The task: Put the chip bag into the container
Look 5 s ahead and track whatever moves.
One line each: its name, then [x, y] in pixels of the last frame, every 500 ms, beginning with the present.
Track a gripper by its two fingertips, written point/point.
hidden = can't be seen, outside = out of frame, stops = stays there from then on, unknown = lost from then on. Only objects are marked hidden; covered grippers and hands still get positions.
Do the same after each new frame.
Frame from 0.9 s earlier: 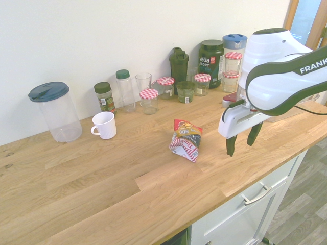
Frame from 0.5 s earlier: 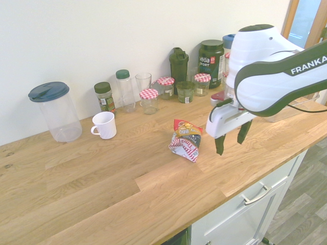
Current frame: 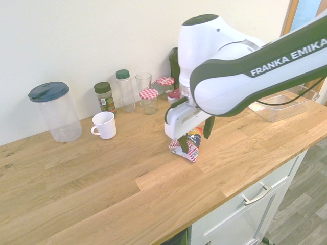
red and white chip bag: [186, 141] [186, 141] [186, 141] [186, 141] [185, 139] [185, 138] [186, 133] [205, 107] [234, 98] [263, 90] [284, 85]
robot gripper: [186, 153]/[206, 138] [169, 150]/[186, 133] [168, 149]/[182, 133] [168, 148]/[180, 134] [169, 142]/[178, 132] [171, 136]/[176, 130] [174, 126]/[177, 124] [195, 99]/[198, 96] [224, 89]/[227, 87] [254, 80]/[257, 78] [275, 74]/[279, 72]

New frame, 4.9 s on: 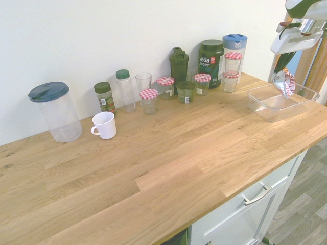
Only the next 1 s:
red and white chip bag: [284, 83] [283, 88] [281, 93]
robot gripper: [275, 72]/[279, 71] [274, 78]/[278, 76] [273, 84]/[277, 82]

